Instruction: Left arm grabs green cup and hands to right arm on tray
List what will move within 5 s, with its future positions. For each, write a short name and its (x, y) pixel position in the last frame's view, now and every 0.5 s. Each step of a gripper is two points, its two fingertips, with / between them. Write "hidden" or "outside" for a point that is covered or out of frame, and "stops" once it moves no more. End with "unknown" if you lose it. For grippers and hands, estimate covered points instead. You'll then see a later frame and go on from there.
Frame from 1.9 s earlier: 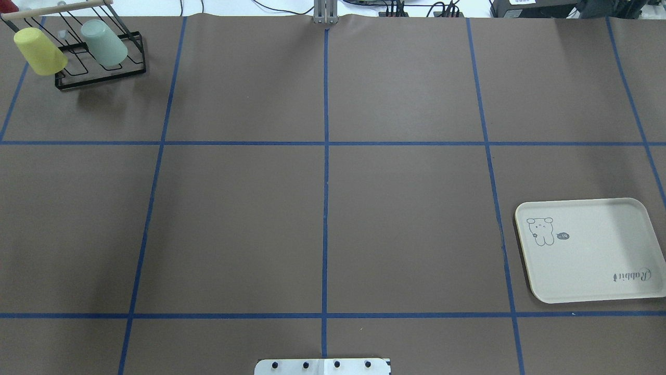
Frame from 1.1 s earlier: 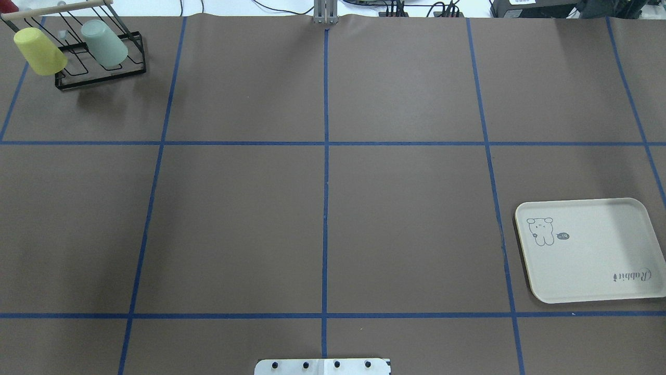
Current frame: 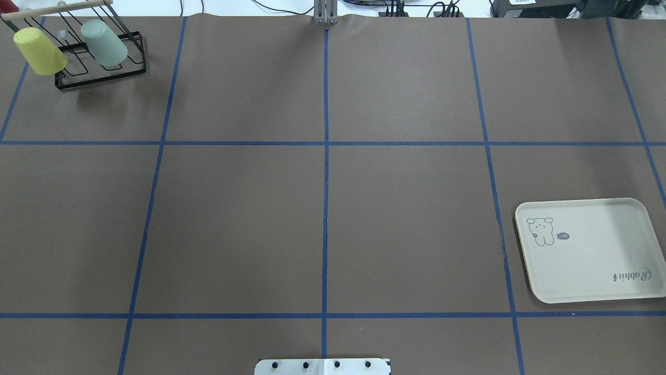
robot's left gripper: outside outside outside/(27, 27) (38, 35)/(83, 23) (75, 42)/(116, 30) (75, 41)/(115, 30) (78, 38)/(118, 27) (75, 38)/(114, 28) (77, 36)/(116, 26) stops

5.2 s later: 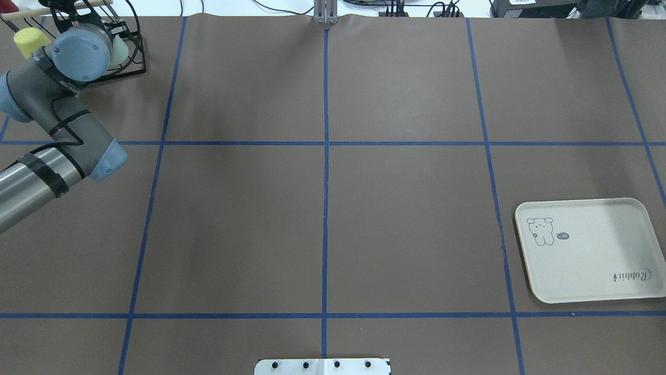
pale green cup: (104, 43) (105, 36) (99, 18) hidden hidden (144, 2) (182, 14) (225, 33) (262, 53) (298, 71) (328, 90)
robot's left gripper: (84, 34)/(113, 26) (83, 25)/(110, 18) (72, 3)/outside outside outside outside (158, 15)/outside (205, 40)/(215, 10) (243, 63)/(250, 32) (282, 84)/(286, 51) (310, 105)/(313, 71)
robot's right gripper: outside outside outside outside outside outside outside (634, 54)/(664, 64) (606, 40)/(626, 59) (572, 30)/(583, 59) (509, 56)/(515, 88)

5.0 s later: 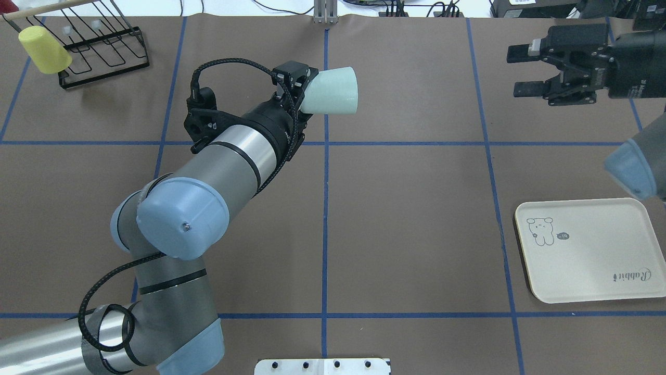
pale green cup: (329, 91) (339, 93) (350, 95) (355, 111) (360, 124) (362, 128) (365, 131) (371, 134) (376, 141) (379, 141) (381, 141)
robot's left gripper: (310, 105)/(313, 72) (326, 116)/(327, 81) (336, 114)/(331, 75) (343, 133)/(338, 95) (347, 139)/(343, 101) (350, 142)/(347, 105) (353, 146)/(350, 109) (358, 148)/(355, 111) (363, 155)/(361, 120) stops
robot's right gripper: (507, 58)/(512, 90) (458, 89)/(464, 120) (433, 75)/(436, 112) (417, 70)/(417, 110) (413, 71)/(414, 111) (408, 77)/(410, 116) (403, 83)/(405, 121) (399, 87)/(402, 125) (397, 89)/(400, 126) (392, 95)/(396, 130) (388, 100)/(392, 130)

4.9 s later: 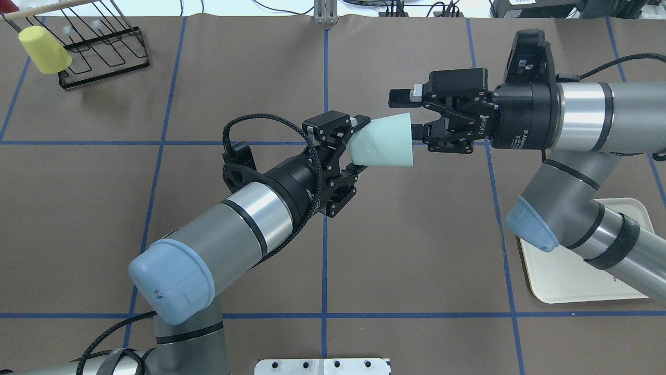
pale green cup: (381, 141) (381, 141) (382, 141) (382, 141) (381, 136) (383, 137) (398, 133) (434, 98) (486, 72) (537, 73) (577, 104)
robot's left gripper: (368, 155)/(366, 119) (367, 156)/(366, 120) (367, 155)/(366, 119) (367, 156)/(365, 120) (363, 164)/(362, 117) (361, 167)/(360, 116) (361, 166)/(360, 116) (358, 164)/(362, 116) (349, 159)/(372, 123) (328, 146)/(365, 124) (293, 113)/(336, 99)
robot's right gripper: (389, 99)/(393, 130) (385, 105)/(389, 127) (384, 111)/(386, 123) (385, 114)/(386, 122) (386, 118)/(386, 120) (388, 120)/(388, 122) (403, 118)/(403, 119) (442, 82)/(442, 83) (489, 59)/(490, 60) (535, 65)/(537, 65) (570, 104)/(572, 104)

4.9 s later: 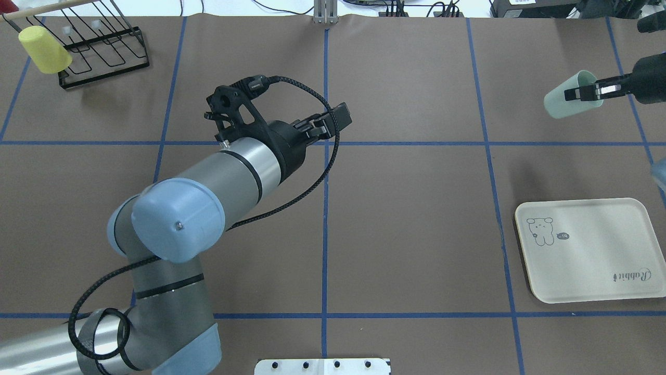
pale green cup: (572, 95) (592, 133) (608, 163) (624, 193) (616, 210) (606, 224) (604, 232) (604, 240) stops
robot's left gripper: (303, 124)/(345, 108) (254, 79)/(300, 67) (198, 61)/(243, 53) (126, 60)/(172, 58) (108, 60)/(154, 60) (106, 59)/(152, 59) (105, 60)/(151, 60) (105, 61)/(150, 60) (95, 61)/(141, 63) (14, 58)/(62, 72) outside
robot's right gripper: (565, 94)/(566, 94) (585, 136)/(586, 135) (600, 160)/(601, 159) (612, 198)/(614, 198) (598, 220)/(600, 219) (592, 231)/(594, 230) (590, 237)/(592, 236) (584, 242)/(605, 228) (598, 236)/(633, 217) (631, 178)/outside outside

